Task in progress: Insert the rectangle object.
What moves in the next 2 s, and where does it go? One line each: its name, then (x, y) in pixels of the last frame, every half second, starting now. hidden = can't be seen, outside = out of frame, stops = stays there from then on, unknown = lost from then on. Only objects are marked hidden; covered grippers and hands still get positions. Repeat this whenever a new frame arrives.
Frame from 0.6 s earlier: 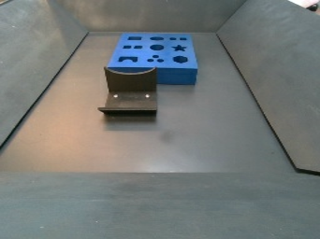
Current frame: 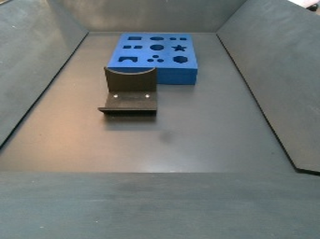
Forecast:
blue rectangular peg: hidden hidden hidden (152, 3) (144, 12)

